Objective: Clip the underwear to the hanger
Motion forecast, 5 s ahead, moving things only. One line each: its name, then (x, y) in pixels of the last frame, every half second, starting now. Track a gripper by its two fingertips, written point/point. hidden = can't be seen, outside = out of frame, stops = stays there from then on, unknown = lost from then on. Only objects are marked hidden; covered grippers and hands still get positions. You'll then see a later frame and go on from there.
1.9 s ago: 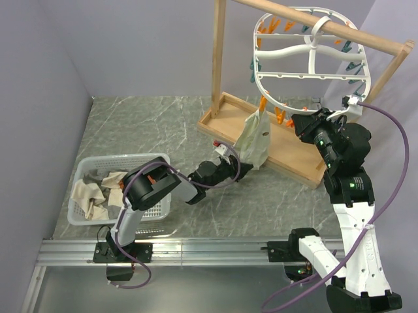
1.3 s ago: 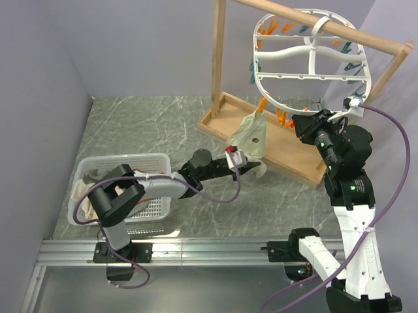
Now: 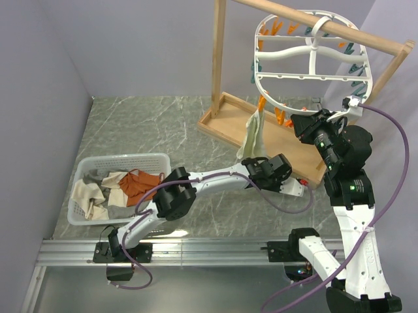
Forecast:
robot's left gripper: (270, 180)/(269, 184) (257, 181)/(249, 200) (234, 166)/(216, 182) (258, 163)/(239, 172) (255, 158)/(235, 167) (256, 153)/(237, 161) (255, 151)/(236, 160) (255, 149)/(235, 158) (259, 150)/(239, 159) (259, 151)/(240, 160) (262, 151)/(243, 160)

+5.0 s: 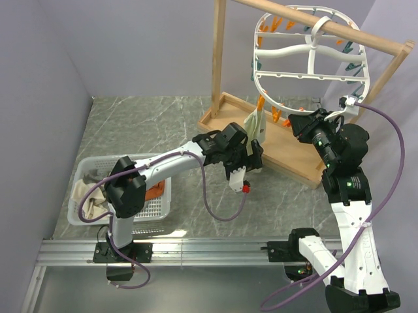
pale green underwear: (254, 138) (253, 137) (252, 136) (251, 136) (251, 136) (254, 142) (257, 139) (258, 138) (260, 139) stops
robot's left gripper: (262, 152)/(243, 160) (262, 153)/(244, 160) (260, 153)/(260, 153) (252, 161)/(252, 161) (251, 164)/(251, 164) (260, 150)/(260, 150) (268, 137)/(268, 137) (269, 132)/(269, 132) (274, 132)/(274, 132) (274, 131)/(274, 131) (276, 129)/(276, 129)

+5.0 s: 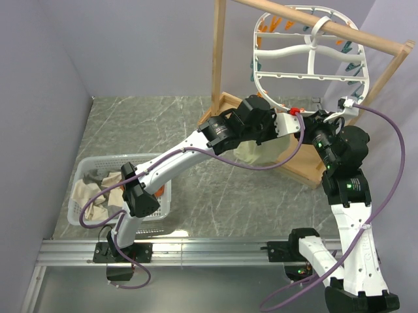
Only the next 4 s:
pale green underwear: (263, 140) (266, 141) (266, 140) (266, 140) (266, 137) (266, 133) (273, 135) (274, 132) (275, 130)
robot's left gripper: (276, 129)/(276, 129) (281, 126)/(281, 126) (281, 126)/(281, 126) (281, 125)/(281, 125) (282, 126)/(282, 126) (275, 115)/(280, 137) (253, 136)/(262, 161) (193, 118)/(211, 129) (142, 142)/(164, 147)
robot's right gripper: (293, 116)/(295, 117) (292, 117)/(295, 117) (292, 116)/(295, 117) (289, 117)/(295, 117) (285, 119)/(295, 121) (285, 121)/(300, 123) (285, 127)/(303, 127) (283, 152)/(305, 147) (280, 171)/(302, 165)

